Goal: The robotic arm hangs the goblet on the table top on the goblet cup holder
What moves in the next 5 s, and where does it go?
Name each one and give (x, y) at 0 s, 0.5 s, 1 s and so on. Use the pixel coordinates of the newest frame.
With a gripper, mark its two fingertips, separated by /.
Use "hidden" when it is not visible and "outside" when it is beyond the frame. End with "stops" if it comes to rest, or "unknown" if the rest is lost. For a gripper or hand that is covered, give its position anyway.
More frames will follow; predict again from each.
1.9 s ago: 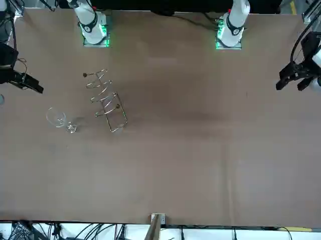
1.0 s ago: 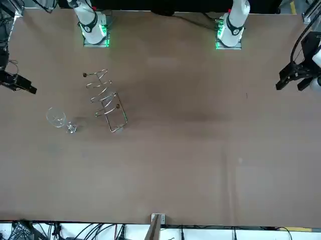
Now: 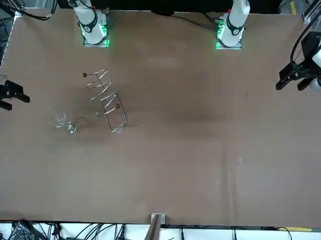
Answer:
left gripper: (30, 100)/(12, 107) (31, 105)/(17, 119) (32, 109)/(23, 127) (37, 112)/(30, 131) (44, 114)/(39, 132) (51, 115)/(48, 133) (57, 117)/(55, 136) (60, 118)/(59, 136) (63, 118)/(61, 136) (66, 119)/(64, 136) (69, 119)/(66, 136)

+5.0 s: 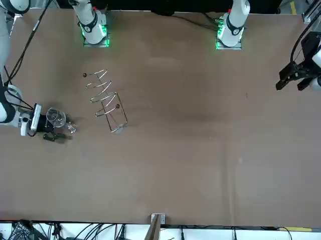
clear glass goblet: (61, 120) (61, 120) (61, 120) (61, 121) (60, 122) (60, 123) (60, 124) (59, 124) (51, 127) (41, 131) (38, 135)
left gripper: (69, 119)/(66, 136) (70, 120)/(67, 137) (71, 121)/(68, 137) (72, 124)/(70, 135) (72, 127)/(71, 134) (71, 129)/(71, 133) (71, 129)/(71, 133) (71, 129)/(70, 133) (62, 133)/(61, 137) (49, 137)/(48, 142) (42, 141)/(41, 146)

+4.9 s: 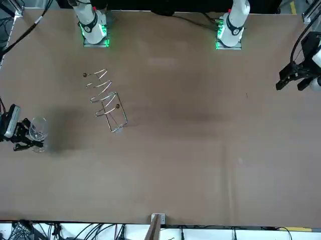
clear glass goblet: (39, 134) (37, 139) (36, 142) (34, 147) (35, 146) (44, 136) (53, 124) (55, 114) (56, 111) (56, 110) (60, 112)
left gripper: (44, 140)/(43, 145) (37, 143)/(35, 148) (31, 141)/(30, 146) (30, 139)/(30, 138) (32, 131)/(34, 127) (42, 118)/(42, 115) (51, 106)/(50, 103) (54, 98)/(53, 96) (56, 97)/(55, 94) (57, 97)/(56, 95) (62, 99)/(61, 96)

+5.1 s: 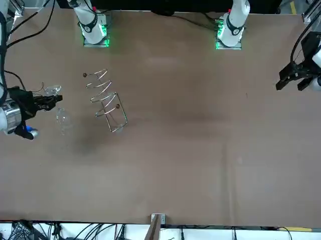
clear glass goblet: (60, 112) (63, 112) (68, 113) (75, 117) (81, 118) (85, 119) (87, 120) (90, 121) (92, 119) (92, 116) (92, 115)
left gripper: (63, 98)/(62, 96) (66, 99)/(65, 96) (71, 103)/(70, 100) (80, 109)/(79, 106) (86, 111)/(85, 108) (90, 112)/(89, 109) (93, 115)/(92, 112) (96, 116)/(95, 113) (98, 114)/(97, 111) (98, 112)/(97, 109) (97, 110)/(96, 107)

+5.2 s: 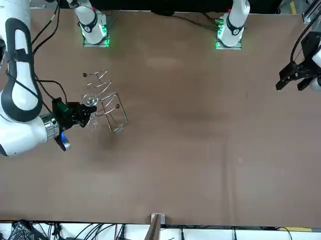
clear glass goblet: (91, 115) (91, 115) (92, 115) (93, 115) (94, 116) (95, 116) (95, 115) (96, 114) (98, 113) (100, 112) (102, 111)
left gripper: (97, 109)/(96, 106) (97, 109)/(96, 106) (97, 109)/(96, 106) (98, 110)/(97, 107) (100, 112)/(99, 109) (101, 112)/(100, 109) (101, 110)/(100, 108) (102, 108)/(101, 106) (103, 108)/(102, 106) (105, 108)/(104, 106) (106, 108)/(105, 105)

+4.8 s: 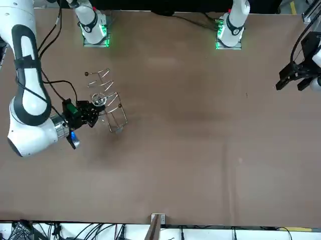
clear glass goblet: (101, 112) (103, 111) (104, 110) (109, 107) (114, 103) (112, 106) (109, 109) stops
left gripper: (105, 108)/(104, 106) (107, 107)/(106, 105) (107, 107)/(106, 104) (107, 108)/(103, 103) (106, 109)/(100, 101) (105, 110)/(98, 101) (99, 113)/(90, 101) (87, 118)/(79, 104) (73, 130)/(62, 123) (62, 131)/(55, 124) (50, 131)/(47, 124)

